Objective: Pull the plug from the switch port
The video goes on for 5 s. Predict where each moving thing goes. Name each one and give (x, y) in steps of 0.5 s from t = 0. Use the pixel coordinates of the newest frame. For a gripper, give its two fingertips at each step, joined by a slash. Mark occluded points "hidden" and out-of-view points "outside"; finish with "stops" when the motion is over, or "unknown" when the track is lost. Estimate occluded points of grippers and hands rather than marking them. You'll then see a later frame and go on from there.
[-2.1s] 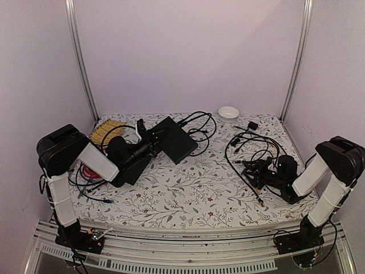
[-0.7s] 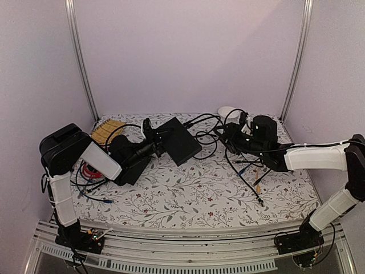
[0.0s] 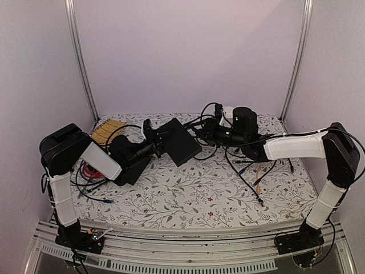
black ethernet cable: (204, 127) (204, 128) (204, 128) (204, 128) (204, 128) (205, 128) (205, 128) (207, 129) (215, 130) (226, 132) (243, 141)
robot's right gripper: (190, 127)/(195, 133) (186, 128)/(191, 133) (184, 127)/(188, 132) (184, 128)/(187, 132) (184, 127)/(186, 129) (185, 127)/(186, 128) (185, 127)/(186, 128) (188, 128)/(189, 129) (206, 123)/(206, 124) (224, 120)/(224, 122) (245, 139)/(245, 140)

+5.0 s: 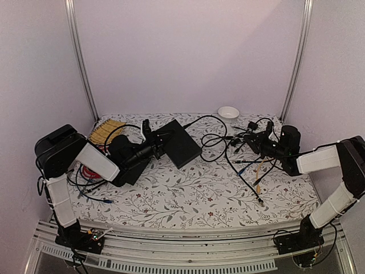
black ethernet cable: (242, 140) (249, 144) (254, 148) (258, 152) (261, 156) (263, 159) stops
robot's right gripper: (245, 137)/(245, 138) (252, 159)/(253, 165) (256, 156)/(257, 165) (259, 169)/(262, 178) (264, 170)/(270, 179) (259, 152)/(264, 161) (216, 126)/(221, 133) (196, 125)/(201, 131) (187, 125)/(191, 130) (183, 126)/(187, 131) (182, 127)/(186, 131)

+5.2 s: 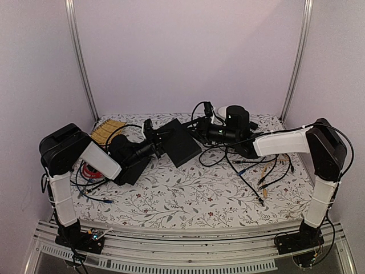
looped black ethernet cable: (212, 142) (212, 142) (212, 142) (212, 142) (212, 142) (212, 142) (212, 140) (212, 139) (213, 138) (223, 136) (241, 144)
robot's right gripper: (182, 127)/(185, 131) (183, 124)/(185, 129) (184, 124)/(186, 128) (185, 124)/(186, 128) (185, 125)/(186, 128) (185, 125)/(186, 126) (185, 124)/(185, 125) (184, 124)/(184, 125) (185, 123)/(186, 124) (203, 117)/(204, 118) (237, 116)/(238, 117)

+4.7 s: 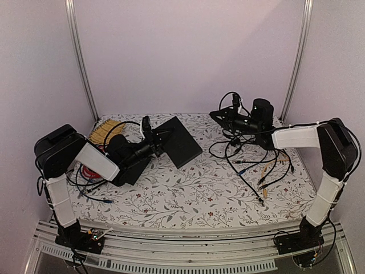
black network switch: (177, 142) (178, 143) (180, 143) (189, 145) (201, 152) (209, 159) (214, 162) (215, 162) (214, 163) (212, 165) (212, 166)
looped black ethernet cable: (229, 135) (247, 149) (254, 157) (251, 159) stops
robot's left gripper: (176, 133)/(175, 130) (176, 134)/(175, 131) (178, 134)/(178, 131) (190, 137)/(189, 134) (204, 145)/(205, 142) (210, 158)/(212, 155) (216, 157)/(218, 154) (214, 159)/(220, 153) (205, 164)/(213, 158) (198, 168)/(208, 163) (197, 170)/(204, 166)
robot's right gripper: (212, 114)/(212, 115) (245, 129)/(245, 130) (257, 146)/(258, 154) (258, 142)/(259, 151) (256, 128)/(257, 137) (247, 128)/(250, 136) (245, 130)/(248, 137) stops

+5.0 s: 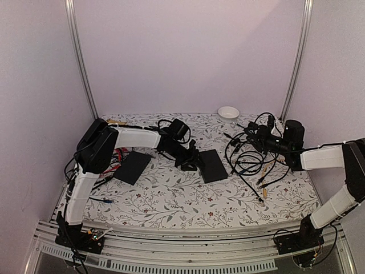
black network switch: (212, 166) (213, 166) (214, 166) (214, 165) (215, 165) (216, 165) (217, 165) (218, 164) (219, 164) stops
woven bamboo tray: (107, 132) (112, 130) (118, 129) (124, 127) (130, 126) (135, 124) (141, 123) (147, 121) (153, 120) (158, 118) (164, 117)
robot's left gripper: (197, 170)/(204, 166) (210, 166)/(215, 163) (212, 166)/(218, 163) (172, 133)/(182, 131) (109, 130)/(123, 124) (96, 135)/(105, 125) (90, 142)/(96, 132) (89, 142)/(94, 133) (90, 144)/(95, 135) (93, 142)/(97, 135) (100, 136)/(101, 135)
robot's right gripper: (244, 130)/(247, 137) (244, 129)/(247, 137) (240, 132)/(243, 139) (243, 119)/(253, 122) (254, 123)/(271, 127) (256, 123)/(274, 129) (257, 122)/(276, 128) (257, 121)/(275, 127) (254, 119)/(273, 124) stops

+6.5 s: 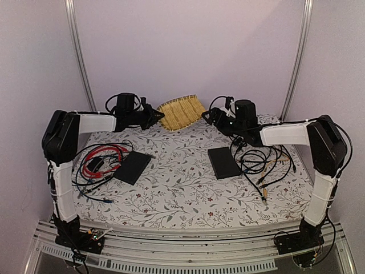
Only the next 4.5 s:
woven bamboo tray: (181, 112) (191, 113) (200, 114) (210, 115) (219, 116) (228, 117) (238, 117) (247, 118) (256, 119) (265, 120)
robot's left gripper: (162, 116)/(163, 115) (172, 116)/(172, 116) (181, 113)/(182, 113) (178, 114)/(181, 108) (173, 114)/(176, 108) (171, 118)/(174, 113) (170, 119)/(174, 114) (170, 118)/(174, 113) (171, 118)/(174, 113) (170, 115)/(173, 110)
robot's right gripper: (203, 115)/(214, 123) (198, 112)/(206, 121) (203, 117)/(204, 120) (214, 118)/(215, 121) (249, 112)/(249, 115) (269, 118)/(269, 121) (272, 120)/(272, 123) (270, 126)/(269, 129) (270, 119)/(268, 130) (267, 121)/(266, 134)

